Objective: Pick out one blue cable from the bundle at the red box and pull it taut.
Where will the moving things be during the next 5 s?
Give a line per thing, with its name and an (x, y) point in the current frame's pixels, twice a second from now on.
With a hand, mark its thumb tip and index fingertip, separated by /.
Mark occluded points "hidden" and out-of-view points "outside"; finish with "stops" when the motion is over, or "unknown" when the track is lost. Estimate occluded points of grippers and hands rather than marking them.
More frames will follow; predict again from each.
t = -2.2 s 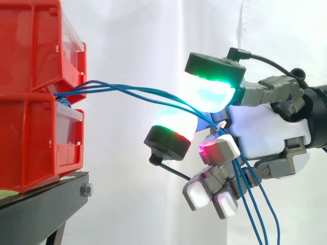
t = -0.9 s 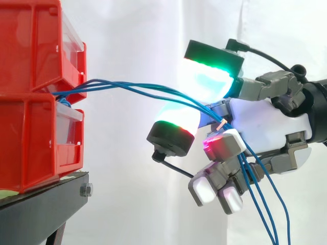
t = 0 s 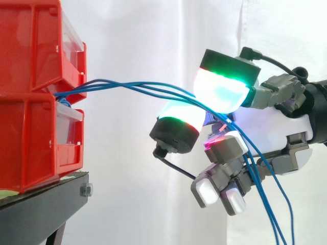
blue cable: (205, 104) (211, 102) (218, 86) (206, 102) (207, 102) (206, 99) (203, 93) (200, 85) (202, 106) (202, 120) (201, 120)
blue cable: (198, 104) (201, 110) (200, 111) (195, 111) (196, 109) (173, 119) (132, 136) (115, 148) (117, 155) (128, 157) (121, 157)
blue cable with yellow tag: (197, 103) (197, 108) (201, 109) (197, 105) (198, 104) (196, 107) (191, 111) (52, 140) (77, 163) (84, 170) (78, 171)
five-fingered robot hand: (207, 104)/(186, 102) (215, 110)/(190, 97) (221, 112)/(196, 83) (209, 94)/(181, 99) (198, 90)/(180, 98) (193, 87)/(180, 93) (193, 84)/(181, 87) (195, 80)/(183, 81) (203, 104)/(192, 106) (212, 122)/(201, 126) (211, 122)/(201, 126)

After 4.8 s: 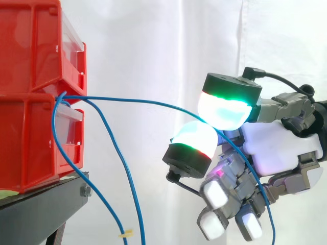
blue cable: (200, 119) (201, 122) (207, 121) (209, 122) (205, 124) (213, 97) (211, 100) (211, 100) (212, 100) (220, 100) (220, 100)
five-fingered robot hand: (211, 121)/(200, 125) (212, 124)/(201, 128) (213, 120)/(202, 124) (215, 122)/(204, 125) (228, 133)/(216, 135) (259, 112)/(246, 112) (269, 118)/(257, 117) stops

